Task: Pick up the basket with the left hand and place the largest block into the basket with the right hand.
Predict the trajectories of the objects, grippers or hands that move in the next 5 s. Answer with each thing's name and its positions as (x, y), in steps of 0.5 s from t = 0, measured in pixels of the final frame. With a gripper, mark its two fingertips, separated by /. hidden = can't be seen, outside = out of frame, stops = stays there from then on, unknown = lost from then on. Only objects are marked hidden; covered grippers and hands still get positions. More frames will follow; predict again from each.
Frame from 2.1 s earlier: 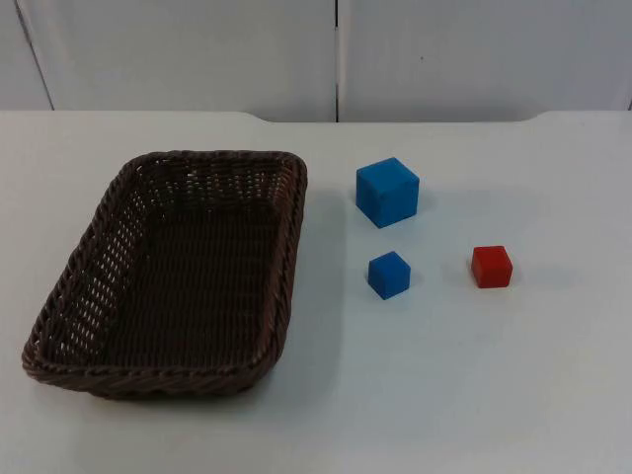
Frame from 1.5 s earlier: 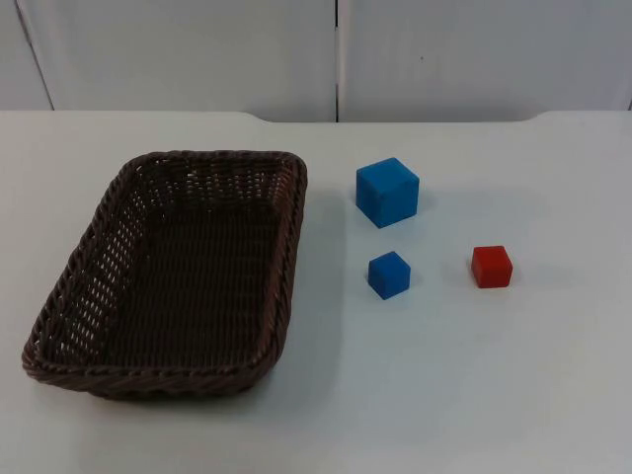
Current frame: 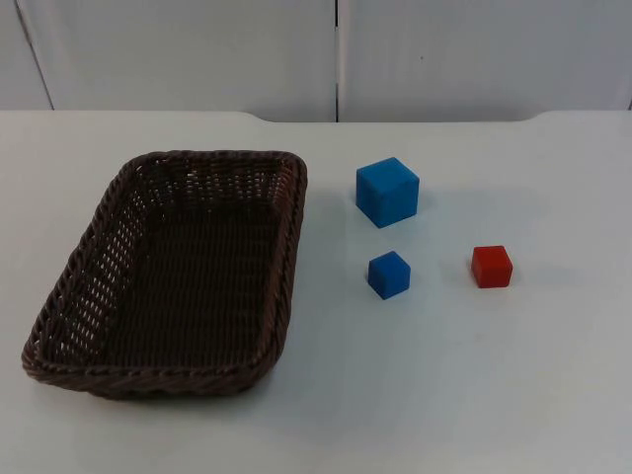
brown wicker basket: (174, 275) (174, 275) (174, 275) (174, 275) (174, 275) (174, 275) (174, 275) (174, 275) (170, 273) (170, 244) (159, 204)
robot's left gripper: outside outside outside/(48, 128) outside/(73, 187) (13, 214)/(101, 196) (41, 237)/(121, 219) (58, 270)/(134, 253) (63, 272)/(134, 256) (99, 266)/(113, 263) (113, 241)/(123, 237) (89, 181)/(101, 175)

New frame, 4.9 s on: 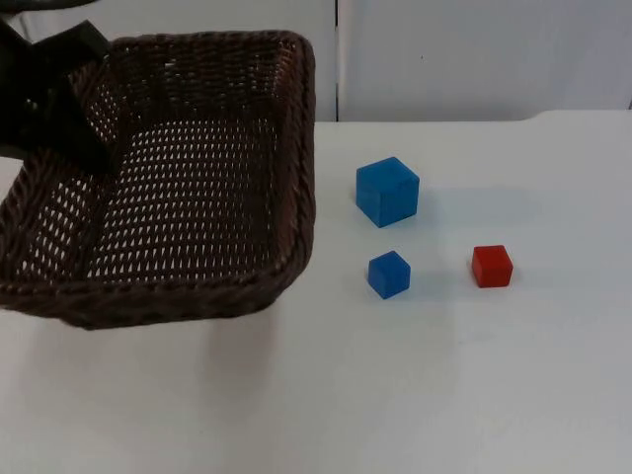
brown wicker basket: (164, 180) (146, 272) (136, 302) (135, 307) (139, 303) (140, 301) (140, 301) (140, 301) (139, 302) (137, 303) (134, 304)
robot's left gripper: (96, 171)/(108, 165) (73, 248)/(86, 242) (60, 283)/(73, 278) (63, 281)/(76, 276) (67, 278)/(80, 273) stops
robot's right gripper: outside outside outside outside outside outside outside outside outside (446, 83)/(522, 58) (383, 136)/(450, 109)

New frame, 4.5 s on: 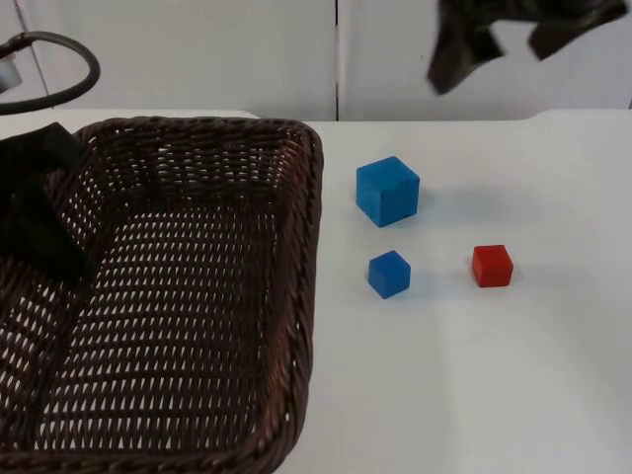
large blue block: (387, 192) (387, 192) (387, 192) (387, 192) (387, 192) (387, 192) (395, 151) (429, 67) (447, 45) (417, 75) (387, 105)
robot's right gripper: (446, 83)/(522, 58) (383, 136)/(450, 109) (362, 155)/(427, 132) (351, 204)/(411, 182) (351, 194)/(403, 176) (357, 207)/(406, 190) (369, 182)/(403, 172) (409, 65)/(449, 55) (454, 48)/(497, 36) (498, 94)/(540, 76) (391, 122)/(426, 91)

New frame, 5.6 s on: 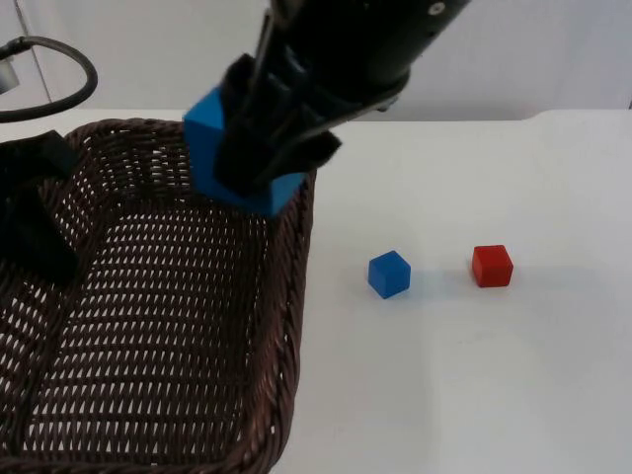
brown wicker basket: (126, 308) (122, 312) (122, 313) (122, 314) (120, 316) (120, 316) (120, 316) (122, 308) (140, 302) (171, 315) (176, 316)
large blue block: (247, 150) (204, 205) (189, 238) (194, 266) (216, 294) (216, 294) (216, 294) (215, 289) (224, 289) (244, 301) (248, 301)
robot's left gripper: (57, 279)/(70, 275) (55, 281)/(67, 277) (55, 281)/(67, 277) (54, 281)/(67, 277) (53, 282)/(66, 278) (53, 282)/(66, 278) (53, 282)/(66, 278) (52, 280)/(65, 276) (81, 284)/(92, 281) (118, 306)/(128, 302) (124, 306)/(134, 303)
robot's right gripper: (234, 169)/(273, 126) (193, 234)/(230, 191) (172, 267)/(209, 226) (173, 286)/(210, 244) (147, 224)/(207, 164) (186, 95)/(253, 33) (308, 128)/(372, 61) (398, 150)/(459, 89) (388, 123)/(455, 69) (385, 117)/(456, 70) (384, 116)/(456, 69)

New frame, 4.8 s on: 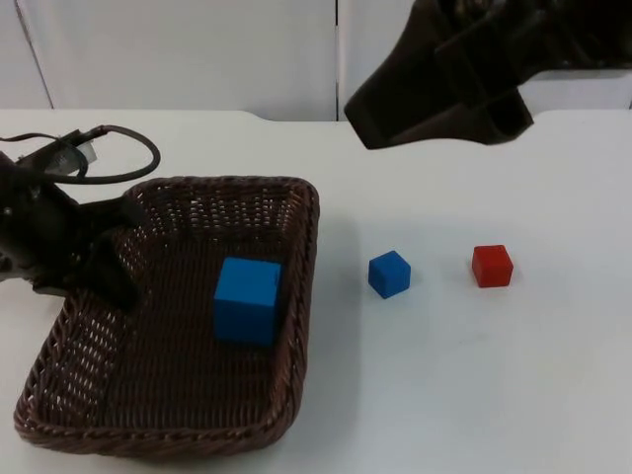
robot's left gripper: (122, 306)/(132, 303) (105, 316)/(161, 294) (74, 228)/(149, 203) (17, 150)/(104, 130) outside/(62, 45) outside outside outside outside outside outside
robot's right gripper: (384, 116)/(455, 69) (383, 115)/(455, 67) (375, 96)/(449, 51) (359, 54)/(437, 14) (358, 49)/(436, 10) (365, 88)/(440, 46) (443, 150)/(512, 98) outside outside outside outside

